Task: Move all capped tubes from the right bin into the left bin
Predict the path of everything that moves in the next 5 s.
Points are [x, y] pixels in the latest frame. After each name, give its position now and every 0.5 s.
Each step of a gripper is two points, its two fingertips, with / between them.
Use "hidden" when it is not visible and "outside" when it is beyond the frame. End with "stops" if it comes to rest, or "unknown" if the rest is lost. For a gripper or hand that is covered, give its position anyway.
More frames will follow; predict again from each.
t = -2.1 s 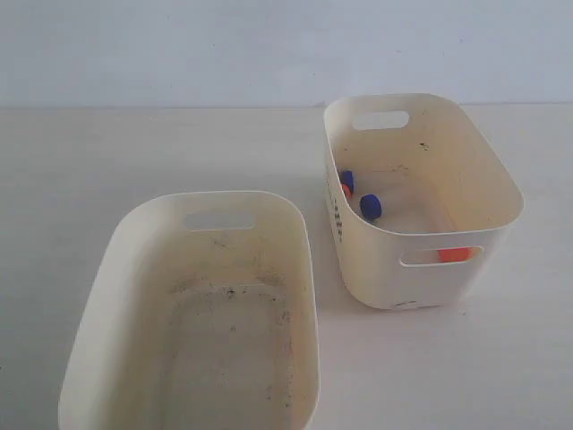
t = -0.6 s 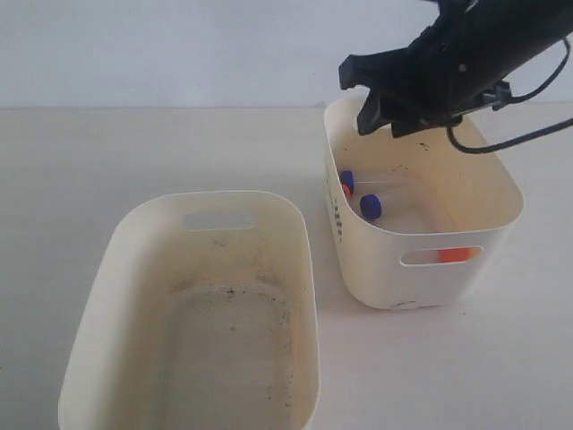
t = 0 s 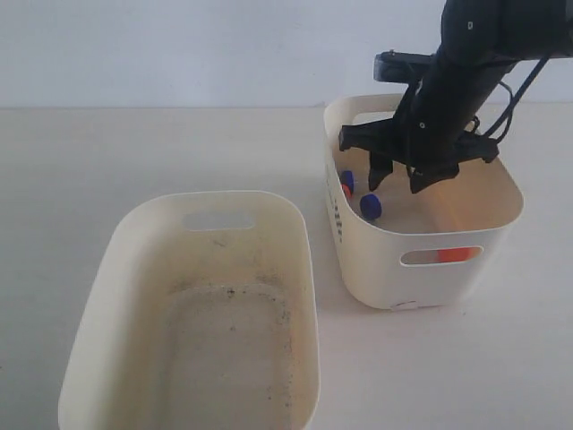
blue-capped clear tube: [394, 202] [394, 202] [393, 202] [393, 201] [393, 200] [393, 201] [393, 201] hidden hidden [416, 94] [351, 105]
robot's right gripper: [371, 183]/[411, 186] [356, 197]/[417, 204] [360, 230]/[419, 236] [383, 234]/[385, 234] [391, 141]/[392, 141] [375, 164]/[416, 165] [357, 220]/[414, 219] [373, 224]/[385, 224] [377, 183]/[388, 183] [402, 122]/[416, 122] [350, 112]/[367, 110]

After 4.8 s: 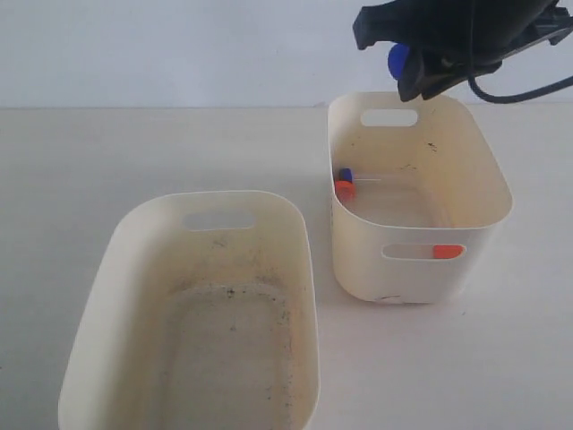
blue-capped clear tube: [428, 57] [235, 177] [242, 287] [251, 364] stops
orange-capped clear tube: [441, 230] [441, 230] [441, 230] [441, 230] [441, 230] [441, 230] [443, 230] [451, 230] stops
cream bin with black lettering: [415, 197] [415, 197] [415, 197] [415, 197] [415, 197] [415, 197] [415, 197] [425, 199] [431, 200] stops
robot's right gripper: [403, 89]/[418, 88] [211, 205]/[231, 196] [220, 324]/[243, 309] [241, 274]/[270, 252] [377, 85]/[398, 78] [343, 164]/[394, 156] [353, 175]/[390, 150] [357, 147]/[392, 117] [411, 153]/[443, 118] [370, 175]/[416, 163] [356, 173]/[408, 170]

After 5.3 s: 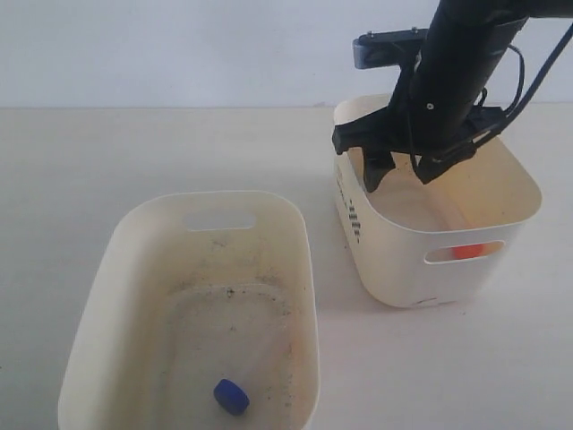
orange-capped clear tube: [456, 229] [452, 231] [448, 234] [448, 234] [448, 234] [448, 234] [448, 234] [448, 234] [448, 234] [448, 234] [443, 232]
cream bin with black lettering: [431, 200] [426, 201] [420, 202] [420, 202] [420, 202] [420, 202] [420, 202] [420, 202] [419, 201] [417, 201] [413, 200]
robot's right gripper: [367, 183]/[419, 175] [339, 204]/[393, 208] [345, 200]/[398, 203] [392, 197]/[435, 178] [407, 188]/[408, 143] [390, 195]/[381, 152] [387, 204]/[379, 163] [381, 195]/[374, 153] [380, 203]/[374, 162] [377, 207]/[371, 167] [375, 198]/[372, 177]

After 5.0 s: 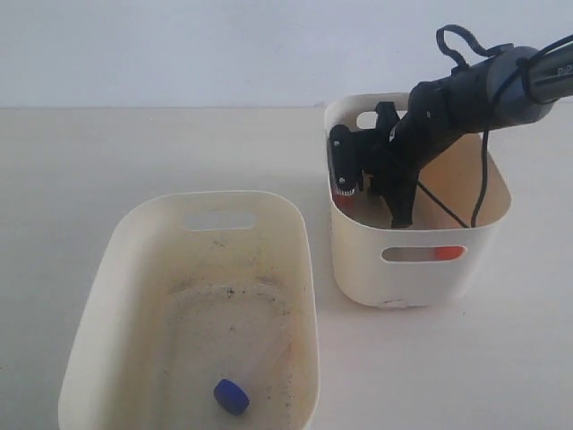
blue-capped clear tube: [253, 367] [253, 367] [253, 367] [253, 367] [253, 367] [253, 367] [254, 368] [259, 374] [263, 378] stops
blue-capped clear tube: [372, 186] [373, 188] [382, 183] [395, 138] [319, 162] [243, 187] [183, 220] [185, 292] [184, 351] [172, 358] [172, 358]
robot's right gripper: [375, 198]/[372, 177] [376, 196]/[374, 176] [386, 194]/[384, 173] [401, 147]/[401, 124] [368, 113]/[379, 91] [204, 48]/[228, 54] [176, 215]/[207, 204] [186, 246]/[242, 225] [184, 243]/[245, 222] [214, 53]/[254, 55] [417, 87]/[450, 65]

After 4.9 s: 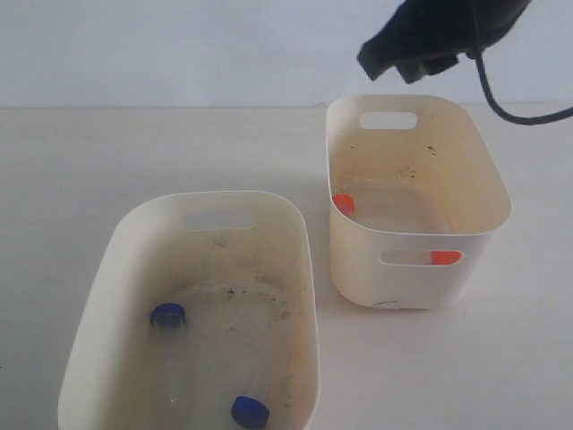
robot's right gripper: [395, 72]/[428, 52] [402, 142]/[425, 122] [404, 173]/[414, 149] [433, 208]/[433, 183] [404, 219]/[406, 195] [402, 237]/[404, 214] [405, 241]/[407, 218] [418, 226]/[422, 203] [415, 242]/[422, 204] [401, 257]/[409, 215] [394, 281]/[398, 234]

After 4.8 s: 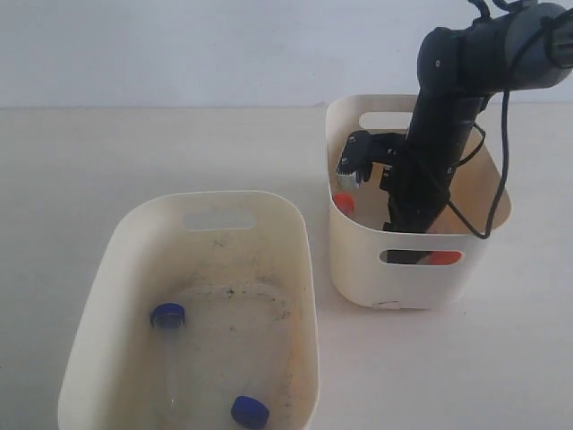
orange-capped clear tube: [441, 236] [441, 236] [441, 236] [441, 236] [441, 236] [441, 236] [441, 236] [441, 236] [441, 236] [439, 233] [435, 225]
cream bin with black lettering: [414, 202] [414, 202] [414, 202] [414, 202] [414, 202] [414, 202] [414, 202] [414, 202] [414, 202] [408, 199] [395, 194]
robot's right gripper: [395, 270]/[403, 222] [391, 290]/[395, 244] [402, 280]/[404, 271] [419, 277]/[420, 277] [405, 225]/[405, 225] [397, 191]/[397, 191] [394, 203]/[394, 203] [357, 176]/[371, 164] [348, 175]/[379, 170] [346, 205]/[378, 207] [327, 212]/[358, 219]

